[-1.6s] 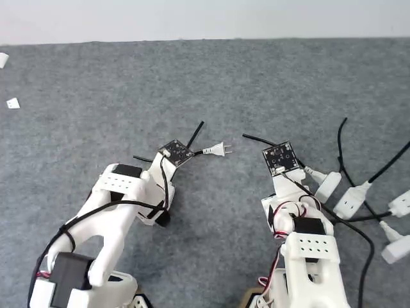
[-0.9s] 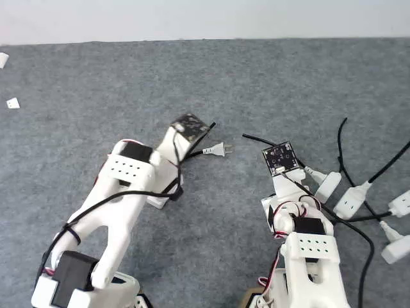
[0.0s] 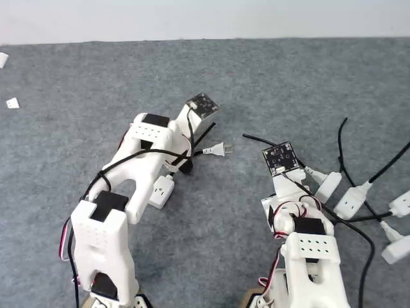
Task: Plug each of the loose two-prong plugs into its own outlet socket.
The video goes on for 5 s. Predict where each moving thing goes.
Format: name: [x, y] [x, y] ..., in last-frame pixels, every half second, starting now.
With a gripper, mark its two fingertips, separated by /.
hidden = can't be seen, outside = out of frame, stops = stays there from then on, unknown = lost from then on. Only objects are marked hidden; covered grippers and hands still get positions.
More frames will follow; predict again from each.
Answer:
white outlet socket with black cord: [161, 192] [166, 182] [173, 169] [184, 147] [184, 145] [183, 144] [190, 148] [198, 156] stops
left gripper: [174, 162]/[188, 172] [172, 161]/[187, 171] [170, 159]/[185, 169] [169, 155]/[184, 161] [168, 151]/[182, 157] [166, 148]/[181, 153] [173, 149]/[187, 155] [184, 152]/[196, 161] [189, 156]/[202, 167] [191, 158]/[207, 172] [191, 157]/[211, 172]

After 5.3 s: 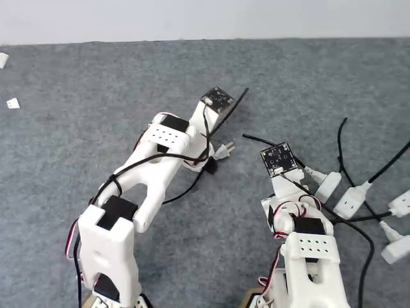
white outlet socket with black cord: [201, 156] [196, 157] [192, 157] [192, 157] [193, 157] [193, 157] [190, 155] [181, 149] stops
left gripper: [191, 156]/[213, 173] [187, 156]/[206, 171] [181, 155]/[199, 171] [175, 156]/[192, 172] [179, 158]/[195, 173] [194, 164]/[206, 176] [183, 153]/[197, 164] [167, 148]/[180, 158] [168, 149]/[182, 159] [170, 150]/[184, 160] [171, 151]/[186, 162]

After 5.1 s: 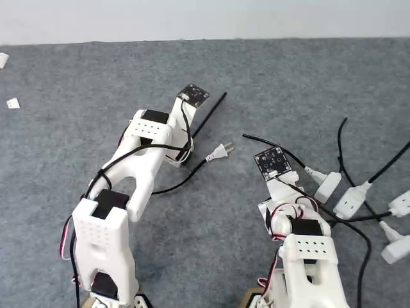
white outlet socket with black cord: [181, 151] [165, 161] [153, 172] [145, 183] [142, 183] [129, 179] [123, 177] [120, 176] [120, 176] [120, 176] [161, 188]
white two-prong plug with black cord: [219, 152] [219, 152] [218, 151] [217, 150] [217, 150] [217, 150] [216, 151] [217, 151] [217, 151] [219, 150] [242, 160]
left gripper: [171, 151]/[188, 161] [154, 163]/[175, 168] [142, 175]/[164, 178] [134, 185]/[156, 187] [131, 185]/[153, 187] [118, 184]/[140, 185] [112, 182]/[133, 182] [110, 182]/[131, 181] [110, 182]/[131, 181] [110, 182]/[131, 181] [151, 192]/[171, 194]
right gripper: [283, 214]/[270, 219] [283, 214]/[270, 219] [282, 212]/[270, 218] [279, 207]/[269, 214] [256, 188]/[253, 202] [230, 167]/[229, 185] [212, 159]/[214, 178] [213, 147]/[217, 164] [215, 145]/[219, 159] [217, 144]/[221, 157] [243, 155]/[241, 166]

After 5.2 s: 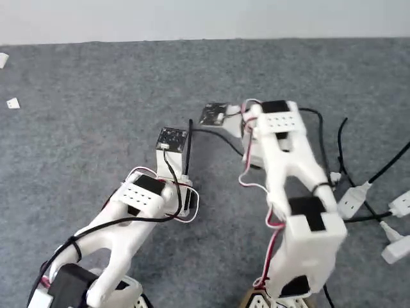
white two-prong plug with black cord: [255, 166] [251, 179] [251, 180] [254, 180] [255, 180] [253, 182] [252, 182] [251, 183] [252, 182] [253, 181] [253, 179]
left gripper: [173, 198]/[193, 201] [175, 199]/[196, 203] [161, 199]/[203, 203] [129, 194]/[174, 198] [127, 194]/[172, 198] [127, 194]/[172, 198] [131, 193]/[177, 197] [131, 193]/[177, 197] [132, 194]/[177, 199] [134, 196]/[177, 201] [135, 198]/[176, 204]
right gripper: [258, 160]/[252, 171] [256, 174]/[246, 183] [256, 175]/[246, 184] [259, 175]/[248, 184] [261, 175]/[248, 184] [259, 177]/[246, 186] [258, 177]/[245, 186] [257, 178]/[245, 186] [257, 177]/[246, 185] stops

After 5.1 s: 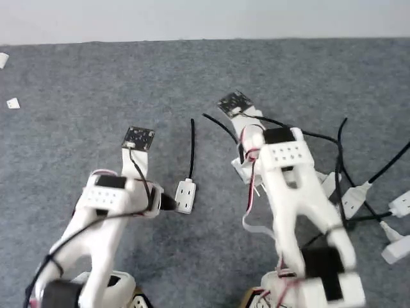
white outlet socket with black cord: [184, 196] [184, 196] [184, 196] [184, 196] [184, 196] [184, 196] [184, 196] [184, 196] [185, 197] [189, 198] [194, 200]
white two-prong plug with black cord: [254, 179] [206, 168] [195, 198] [195, 198] [195, 196] [193, 194] [191, 192] [189, 192] [189, 191] [193, 191] [196, 192]
left gripper: [136, 198]/[176, 205] [133, 195]/[151, 200] [141, 205]/[156, 212] [136, 217]/[151, 225] [108, 206]/[122, 210] [102, 205]/[117, 209] stops
right gripper: [259, 174]/[248, 182] [211, 164]/[201, 173] [200, 193]/[190, 202] [200, 193]/[190, 202] [200, 191]/[190, 200] [198, 190]/[188, 199] [195, 187]/[186, 197] [193, 187]/[184, 197] [193, 186]/[185, 196] [196, 187]/[189, 197] [200, 188]/[192, 199]

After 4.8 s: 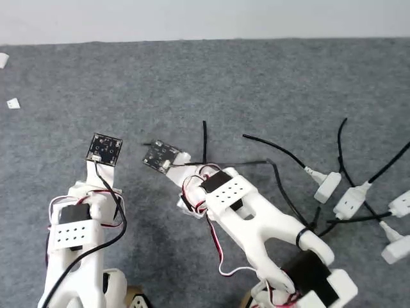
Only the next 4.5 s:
white outlet socket with black cord: [193, 199] [195, 201] [195, 201] [196, 202] [196, 202] [194, 204] [192, 203] [237, 194] [295, 184] [352, 173]
white two-prong plug with black cord: [195, 192] [198, 191] [199, 190] [200, 191] [200, 192] [198, 192] [192, 187] [236, 179] [293, 170] [350, 162]
right gripper: [199, 188]/[192, 199] [201, 188]/[193, 199] [203, 186]/[194, 197] [204, 187]/[195, 199] [204, 188]/[195, 200] [200, 195]/[182, 204] [198, 189]/[180, 196] [244, 181]/[226, 185] [301, 174]/[284, 173] [359, 167]/[341, 162]

